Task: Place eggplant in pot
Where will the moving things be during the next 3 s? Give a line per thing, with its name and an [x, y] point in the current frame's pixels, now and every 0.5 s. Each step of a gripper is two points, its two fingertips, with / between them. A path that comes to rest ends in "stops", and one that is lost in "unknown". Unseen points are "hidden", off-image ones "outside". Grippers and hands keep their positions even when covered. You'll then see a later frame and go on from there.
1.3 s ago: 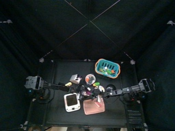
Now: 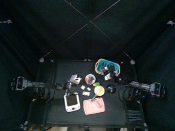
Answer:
purple eggplant: [103, 69] [97, 74] [91, 78] [89, 80] stops
right gripper: [102, 70]/[104, 68] [96, 75]/[98, 72] [90, 79]/[91, 77] [88, 81]/[89, 78] [88, 82]/[89, 78] [88, 82]/[90, 77] [89, 81]/[91, 77]

